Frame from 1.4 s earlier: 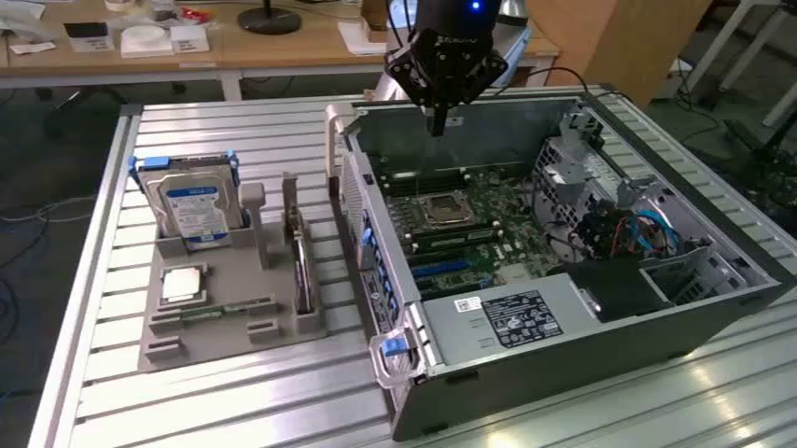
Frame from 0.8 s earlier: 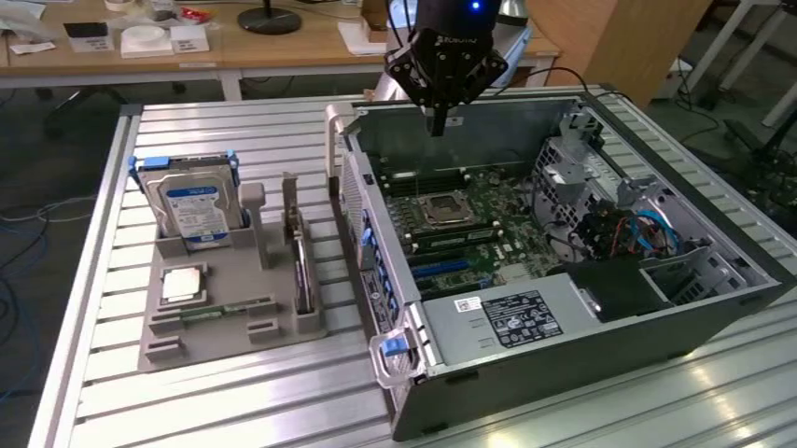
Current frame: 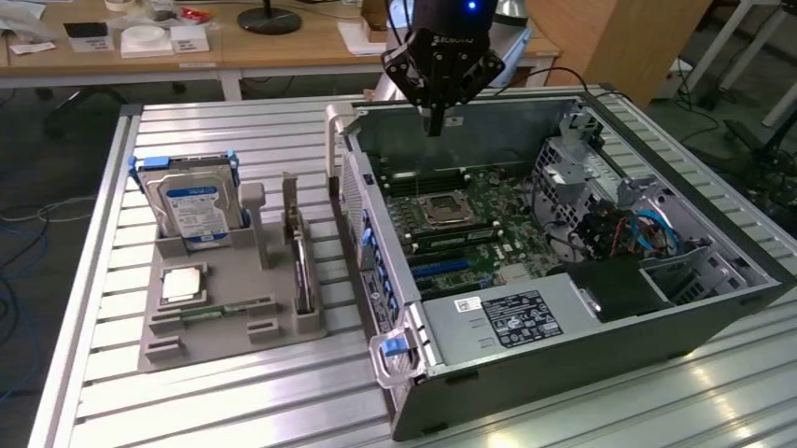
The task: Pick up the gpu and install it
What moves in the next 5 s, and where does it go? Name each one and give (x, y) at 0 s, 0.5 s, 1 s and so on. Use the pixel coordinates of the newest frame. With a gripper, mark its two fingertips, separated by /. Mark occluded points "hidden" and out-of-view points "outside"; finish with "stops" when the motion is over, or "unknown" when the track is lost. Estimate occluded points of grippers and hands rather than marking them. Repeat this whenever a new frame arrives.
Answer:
gripper: (430, 131)/(429, 131) (426, 131)/(425, 131) (421, 132)/(420, 132) (414, 132)/(414, 132) (404, 133)/(404, 133) (393, 134)/(393, 134) (384, 135)/(384, 135) (375, 136)/(375, 136) (365, 137)/(364, 137) (351, 138)/(351, 138) (339, 139)/(338, 139)

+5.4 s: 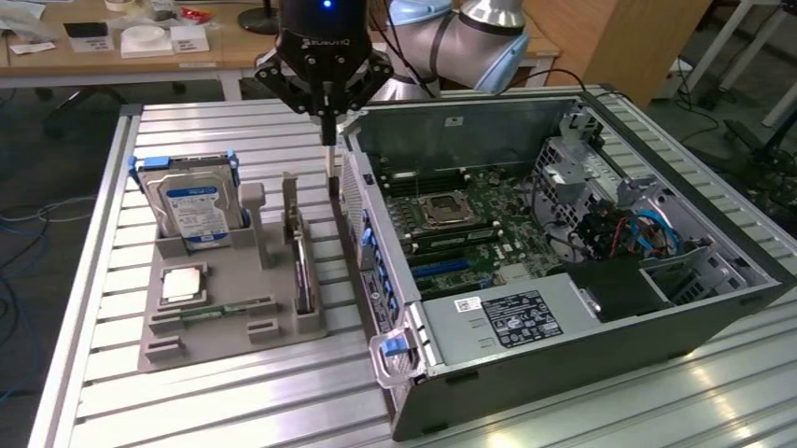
gripper: (327, 140)/(327, 140) (312, 142)/(311, 142) (303, 143)/(302, 143) (302, 143)/(302, 143) (299, 144)/(298, 144) (299, 144)/(298, 144) (296, 146)/(295, 146) (294, 149)/(294, 149) (294, 154)/(294, 154) (294, 158)/(293, 158) (294, 163)/(293, 163)

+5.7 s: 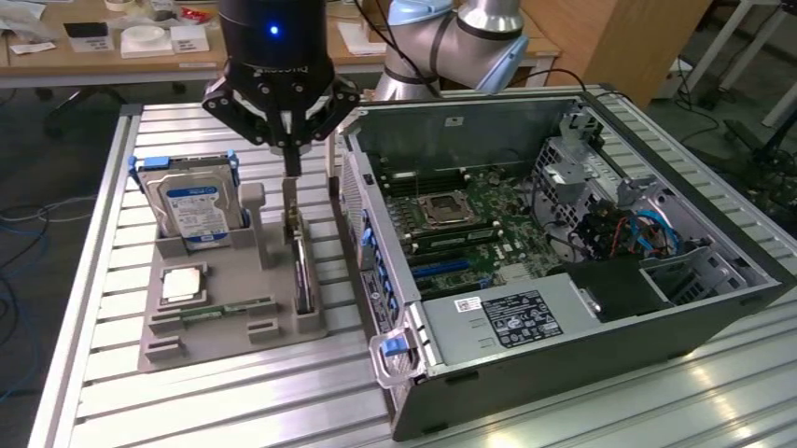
gripper: (293, 171)/(293, 171) (292, 178)/(291, 178) (291, 184)/(291, 184) (292, 186)/(291, 186) (290, 186)/(290, 186) (290, 186)/(289, 186) (290, 186)/(289, 186) (290, 186)/(289, 186) (300, 186)/(279, 187) (306, 185)/(272, 187) (307, 188)/(273, 190)

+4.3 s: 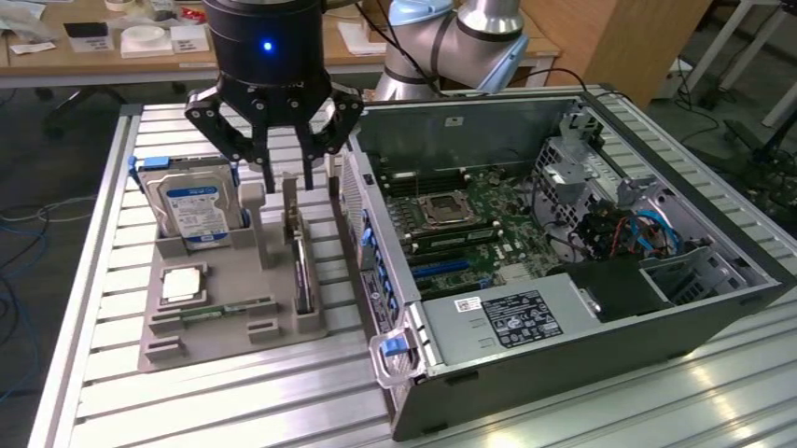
gripper: (305, 185)/(274, 187) (306, 185)/(272, 188) (307, 189)/(273, 192) (307, 189)/(273, 192) (305, 190)/(271, 193) (304, 196)/(271, 198) (305, 202)/(272, 205) (305, 206)/(273, 209) (305, 206)/(273, 209) (305, 209)/(273, 212) (306, 215)/(274, 218)

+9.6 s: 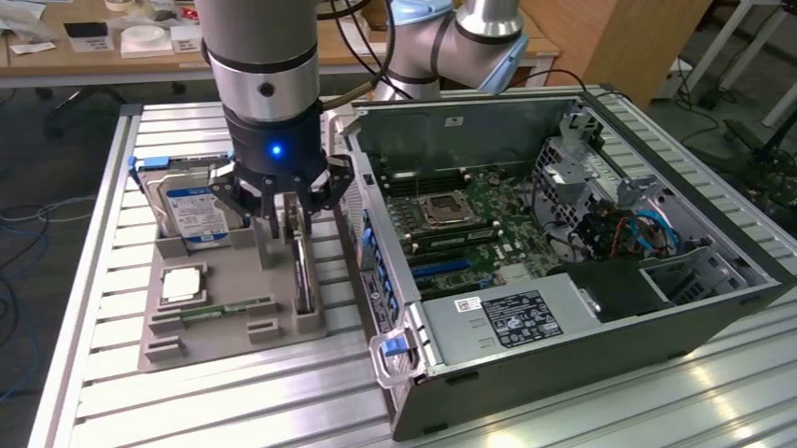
gripper: (306, 229)/(277, 232) (306, 230)/(277, 232) (307, 230)/(278, 233) (307, 230)/(278, 233) (308, 234)/(279, 237) (308, 237)/(280, 240) (308, 237)/(280, 240) (308, 241)/(280, 244) (309, 243)/(281, 246) stops

